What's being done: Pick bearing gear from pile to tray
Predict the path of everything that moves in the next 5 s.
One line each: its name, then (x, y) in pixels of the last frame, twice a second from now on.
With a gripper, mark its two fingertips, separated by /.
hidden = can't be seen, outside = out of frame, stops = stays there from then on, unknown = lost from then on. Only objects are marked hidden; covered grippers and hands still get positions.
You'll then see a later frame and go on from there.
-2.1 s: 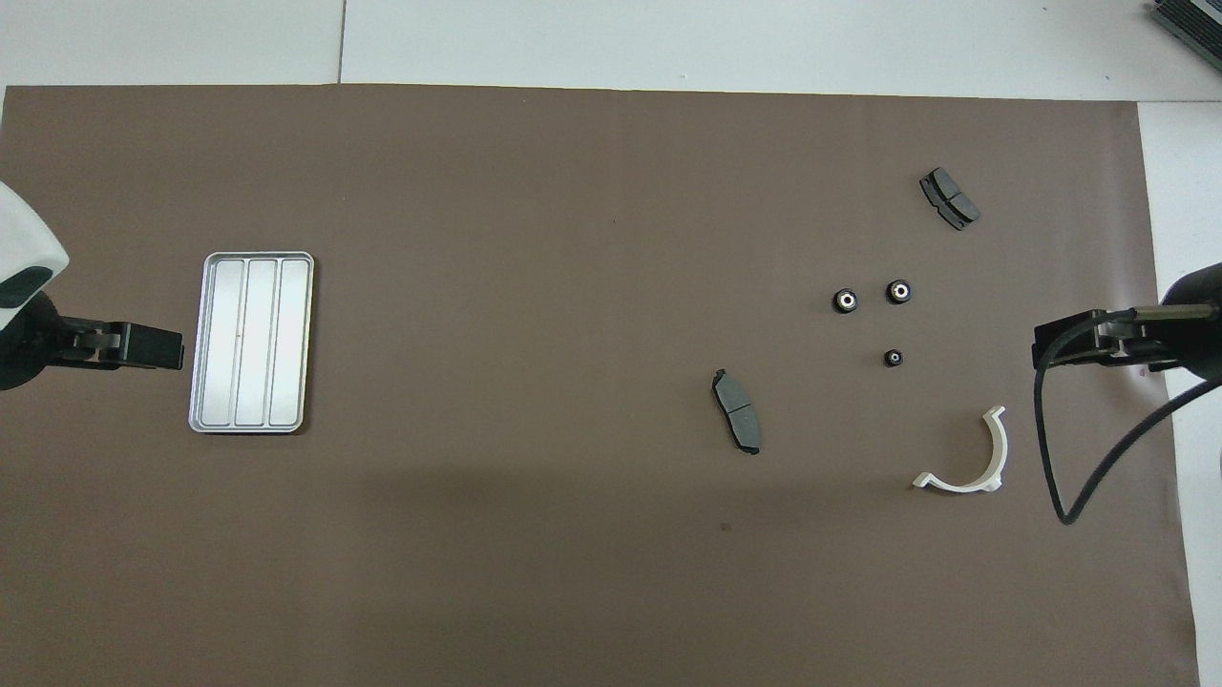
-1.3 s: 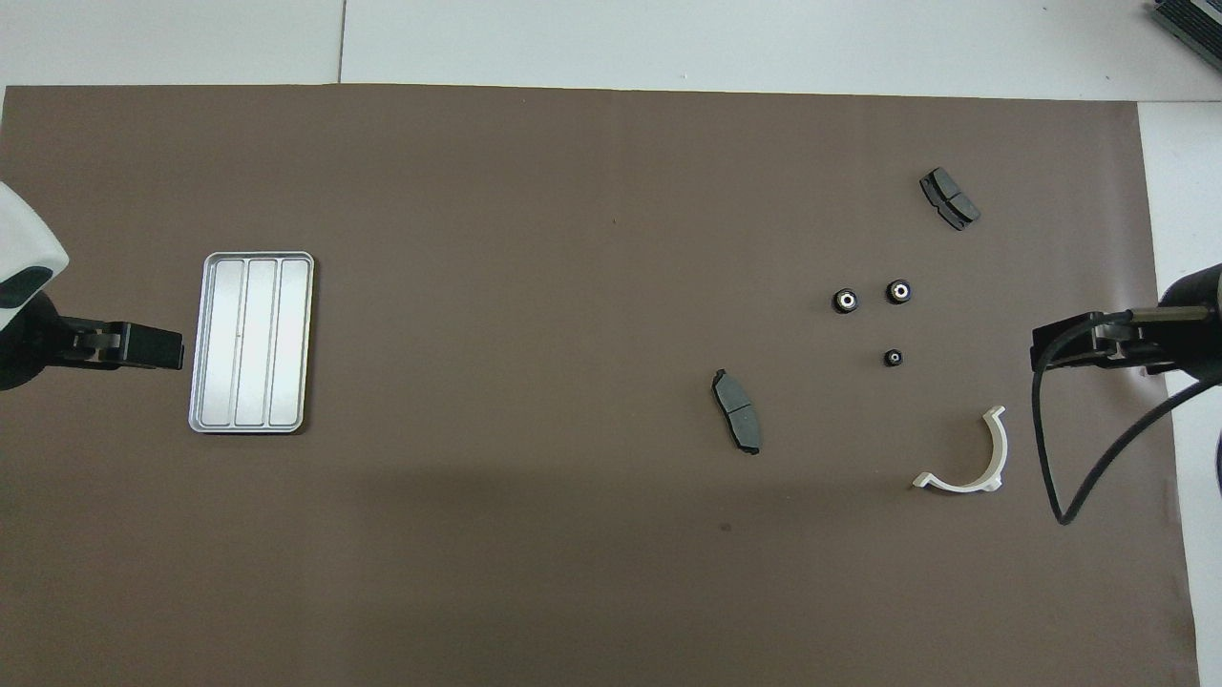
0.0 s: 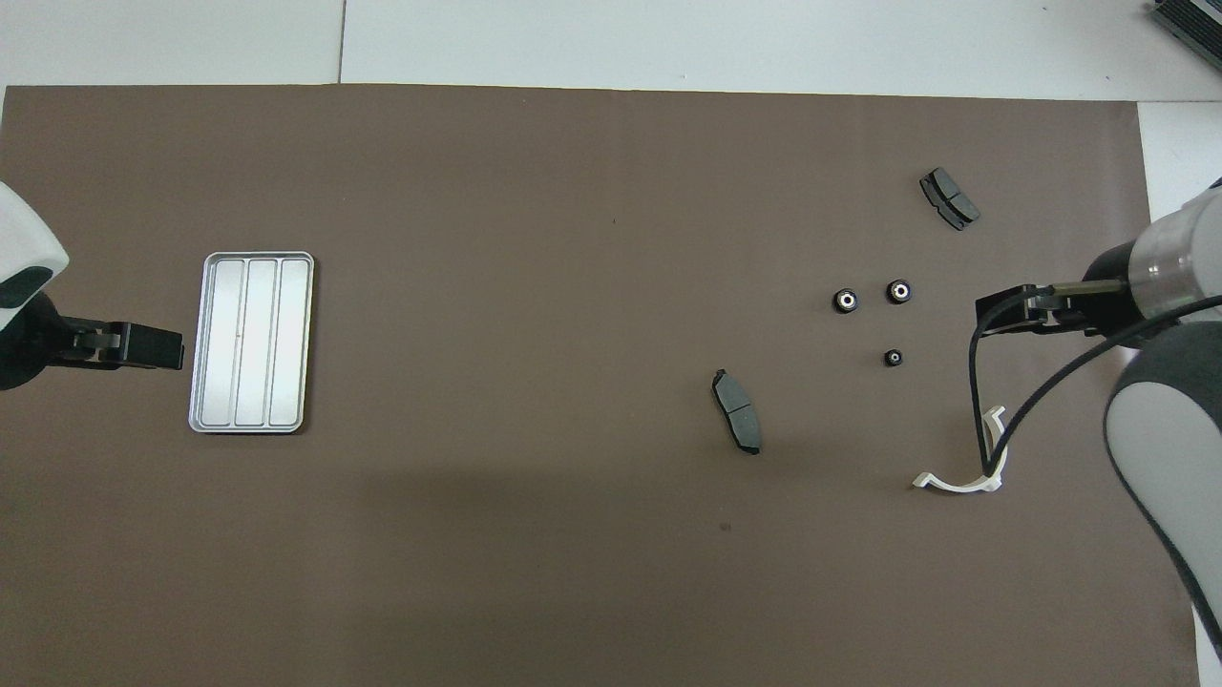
robot's right gripper: (1079, 321)/(980, 324) (977, 282)/(891, 290) (910, 276)/(837, 284) (895, 302)/(828, 312) (883, 303)/(819, 312) (881, 304)/(819, 313) (872, 310)/(820, 315) (872, 309)/(824, 313) (870, 299)/(822, 302) (866, 296)/(823, 299) (855, 294)/(831, 295)

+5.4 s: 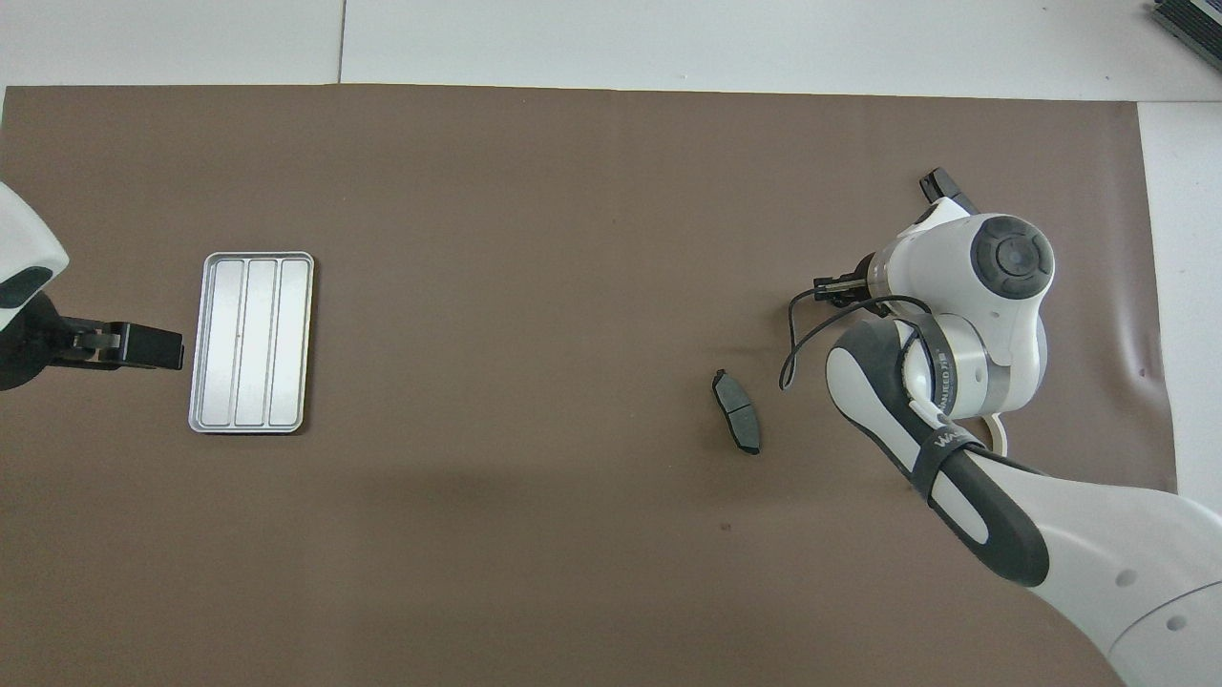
robot's left gripper: (169, 353)/(61, 350) (169, 353)/(61, 350) (169, 353)/(61, 350) (176, 355)/(68, 351) (235, 362)/(129, 359) (364, 358)/(268, 347) (484, 310)/(405, 305) (594, 302)/(521, 303) (615, 320)/(545, 318) (604, 341)/(546, 339) (607, 353)/(555, 351)
robot's right gripper: (853, 288)/(829, 290) (823, 277)/(797, 277) (708, 305)/(682, 302) (609, 343)/(584, 338) (597, 355)/(573, 350) (617, 358)/(560, 347) (716, 298)/(647, 287) (876, 241)/(803, 244) (942, 264)/(874, 279) (941, 286)/(878, 302) (928, 295)/(882, 307)

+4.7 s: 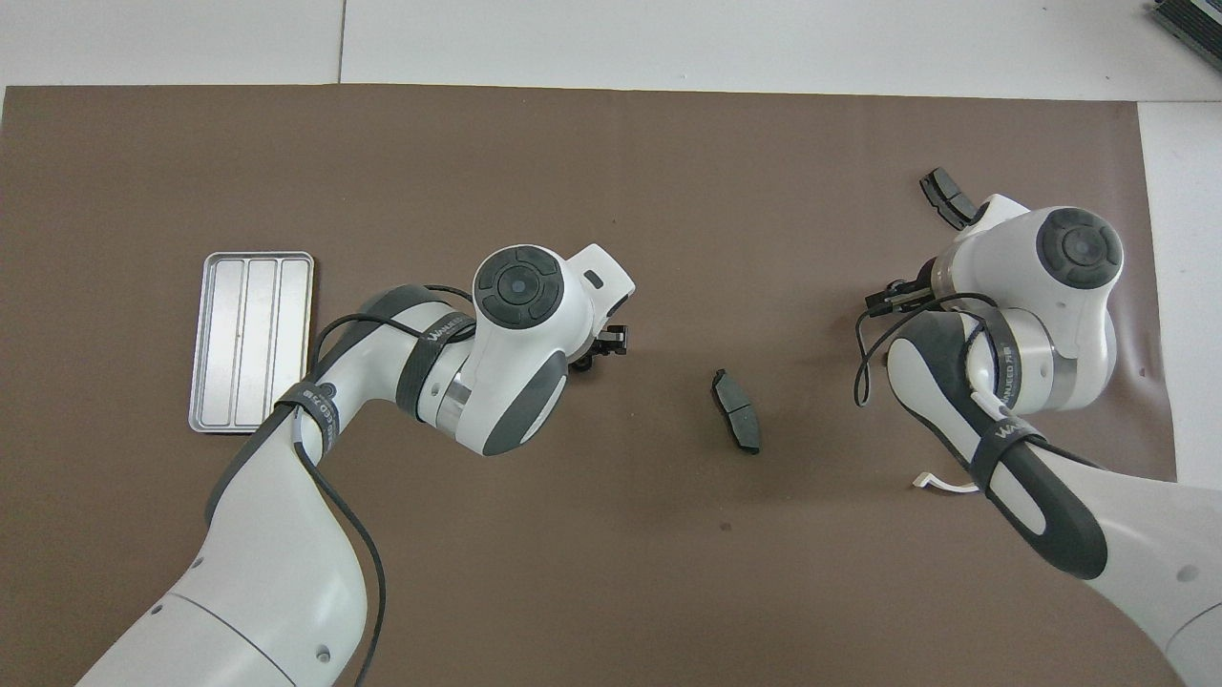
black bearing gear: (897, 292) (897, 292) (897, 292) (897, 292) (896, 290) (895, 278) (893, 261) (877, 260) stops
robot's left gripper: (603, 344)/(548, 342) (609, 360)/(558, 357) (607, 368)/(558, 365) (606, 374)/(565, 372) (609, 386)/(570, 384) (611, 383)/(573, 382) (605, 379)/(568, 378) (609, 368)/(572, 368) (601, 360)/(564, 360) stops
robot's right gripper: (934, 291)/(880, 304) (926, 296)/(881, 308) (923, 297)/(886, 307) (923, 298)/(887, 306) (911, 299)/(891, 304) (911, 294)/(892, 298) (907, 274)/(886, 278) (891, 276)/(871, 278) stops

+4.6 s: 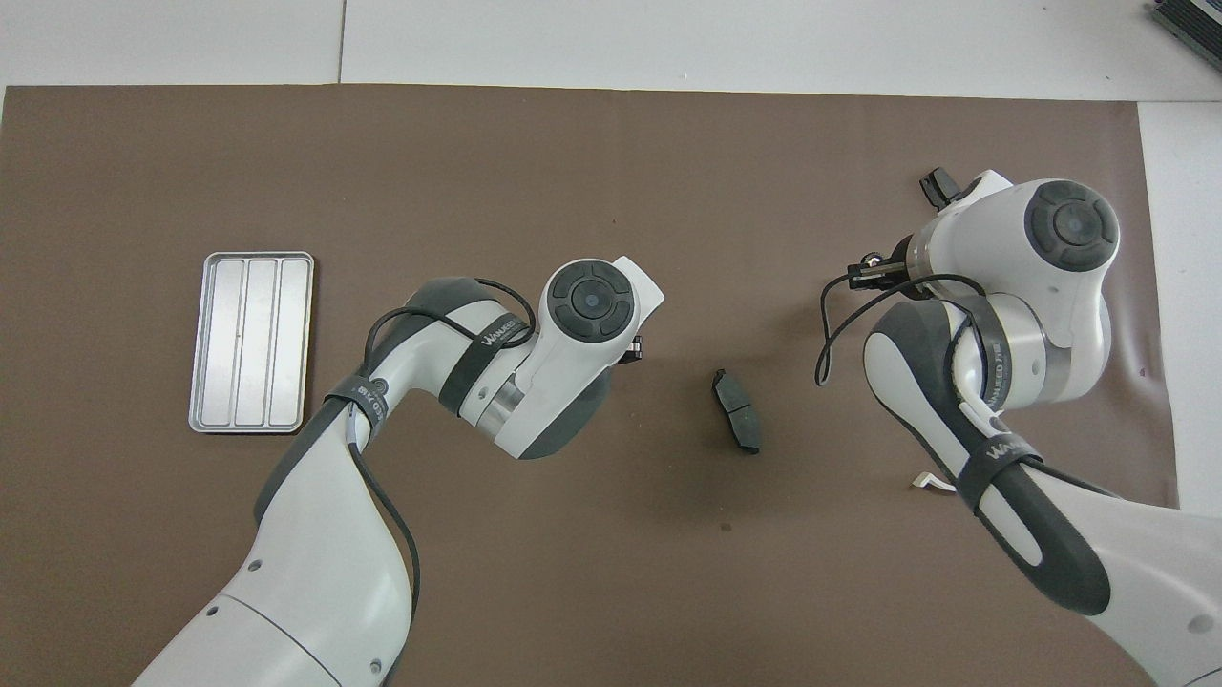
black bearing gear: (871, 261) (871, 261) (871, 261) (858, 263) (846, 265) hidden hidden hidden hidden (600, 366) (600, 366)
robot's left gripper: (599, 353)/(561, 353) (597, 352)/(560, 352) (592, 351)/(568, 351) (549, 305)/(524, 307) (398, 254)/(373, 252) (279, 265)/(254, 259) (269, 283)/(245, 277) (273, 288)/(246, 281) (299, 284)/(253, 275) (448, 289)/(402, 289) (550, 313)/(504, 316)
robot's right gripper: (886, 278)/(866, 280) (886, 278)/(866, 281) (886, 279)/(865, 281) (885, 280)/(864, 282) (807, 295)/(786, 294) (668, 344)/(647, 340) (609, 381)/(589, 376) (638, 375)/(579, 360) (786, 303)/(715, 292) (900, 281)/(829, 288) (938, 314)/(872, 331)

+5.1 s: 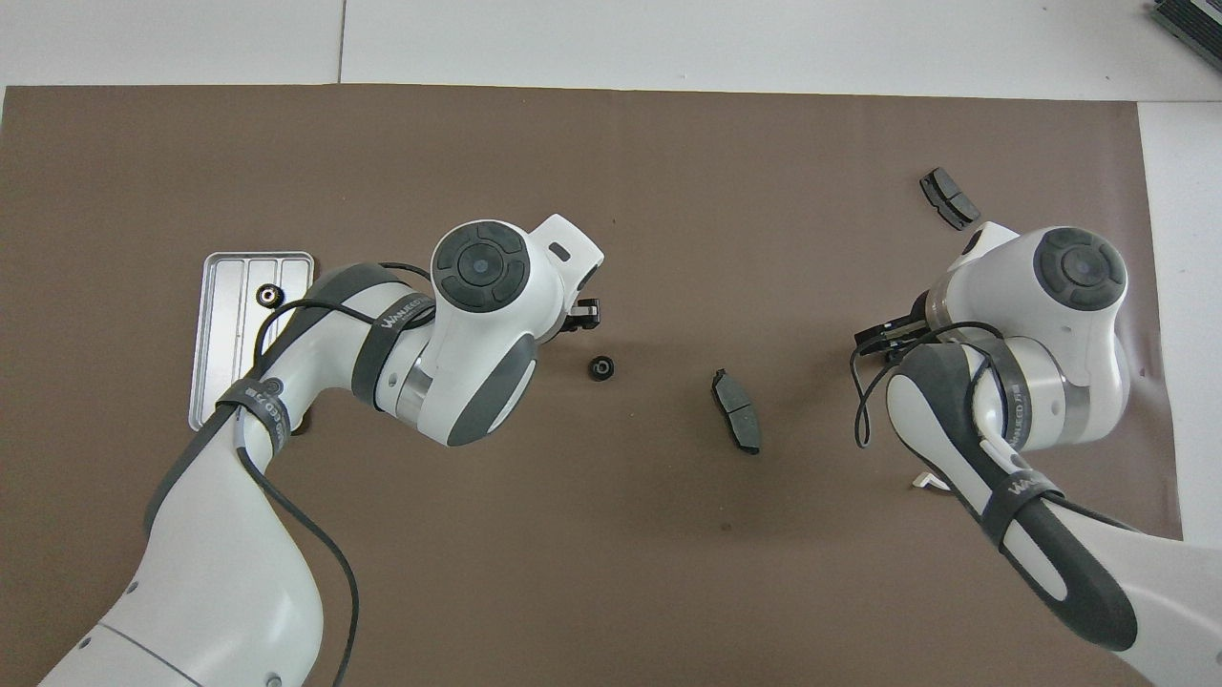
small black bearing gear: (892, 357) hidden hidden (892, 357) (892, 356) (893, 346) (901, 315) hidden hidden hidden hidden
robot's left gripper: (568, 319)/(522, 322) (604, 343)/(559, 344) (617, 355)/(574, 355) (622, 364)/(580, 364) (624, 369)/(584, 368) (620, 369)/(588, 369) (616, 369)/(592, 369) (585, 334)/(560, 336) (423, 270)/(397, 270) (280, 300)/(255, 294) (265, 317)/(241, 310)
robot's right gripper: (936, 325)/(871, 342) (920, 344)/(877, 356) (919, 354)/(883, 364) (917, 363)/(884, 372) (904, 367)/(894, 369) (907, 357)/(896, 360) (907, 325)/(896, 326) (868, 311)/(856, 311) (770, 328)/(758, 327) (643, 366)/(632, 363) (601, 392)/(590, 389)

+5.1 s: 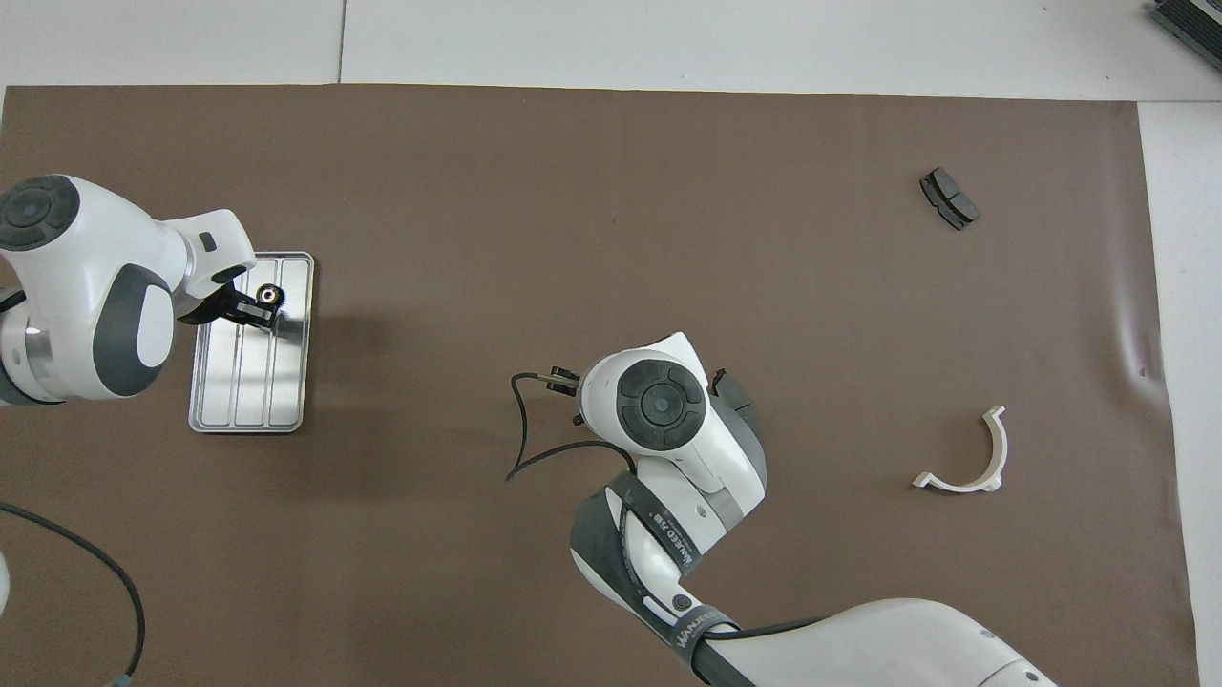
robot's left gripper: (266, 319)/(242, 312) (234, 333)/(211, 325) (240, 336)/(203, 322) (325, 319)/(283, 309) (459, 330)/(416, 329) (568, 329)/(528, 332) (604, 339)/(565, 342) (611, 361)/(573, 364) (613, 373)/(575, 376) (615, 381)/(581, 383) (605, 380)/(588, 381)
robot's right gripper: (602, 393)/(589, 389) (631, 388)/(576, 370) (758, 310)/(686, 295) (854, 274)/(773, 259) (946, 273)/(856, 260) (1085, 296)/(985, 287) (1170, 312)/(1061, 307) (1169, 322)/(1060, 316) (1165, 337)/(1056, 332) stops

